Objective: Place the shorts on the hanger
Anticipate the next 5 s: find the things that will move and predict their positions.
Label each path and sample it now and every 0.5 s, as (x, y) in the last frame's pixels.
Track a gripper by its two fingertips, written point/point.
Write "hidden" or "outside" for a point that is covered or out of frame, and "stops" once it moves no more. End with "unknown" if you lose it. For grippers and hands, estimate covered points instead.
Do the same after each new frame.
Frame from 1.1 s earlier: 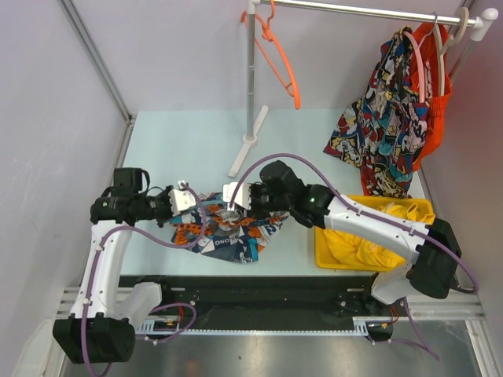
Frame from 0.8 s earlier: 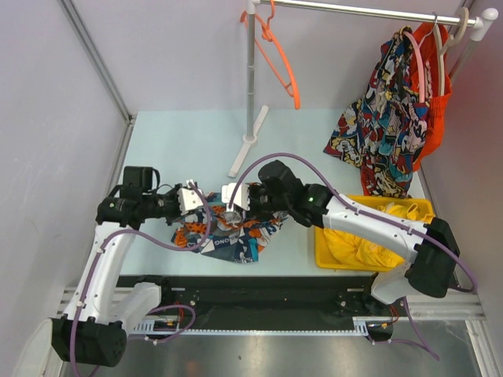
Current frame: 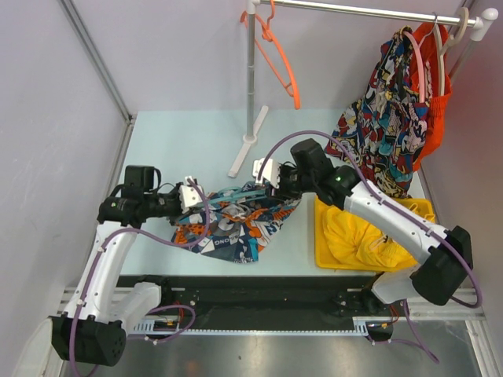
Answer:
blue and orange patterned shorts: (234, 223) (237, 222) (235, 224) (234, 225) (236, 225) (239, 224) (273, 202) (313, 153) (348, 102) (358, 104) (358, 106)
teal hanger: (230, 199) (237, 198) (234, 202) (233, 206) (234, 205) (241, 189) (300, 162) (354, 106) (390, 46) (398, 43) (398, 45)
robot's left gripper: (202, 207)/(202, 209) (202, 207)/(202, 210) (204, 208)/(204, 211) (204, 211)/(204, 214) (207, 209)/(207, 212) (210, 190)/(212, 209) (205, 155)/(218, 185) (206, 162)/(219, 191) (206, 168)/(219, 197) (205, 172)/(218, 200) (203, 173)/(218, 200)
robot's right gripper: (271, 193)/(273, 180) (278, 187)/(280, 164) (266, 199)/(265, 182) (257, 215)/(255, 204) (263, 214)/(263, 202) (273, 203)/(273, 202) (324, 186)/(325, 185) (361, 142)/(362, 142) (385, 77)/(387, 77) (386, 76)/(388, 76) (375, 70)/(401, 76)

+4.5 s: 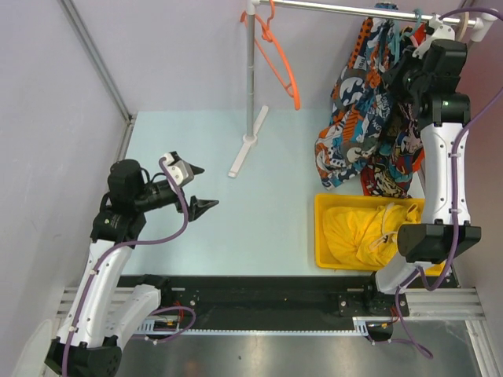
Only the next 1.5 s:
robot's left gripper: (205, 172)/(218, 200) (203, 173)/(218, 200) (197, 171)/(216, 187) (182, 188)/(205, 200)
robot's right gripper: (386, 75)/(388, 76) (375, 70)/(399, 76) (372, 85)/(408, 82) (335, 189)/(359, 173)

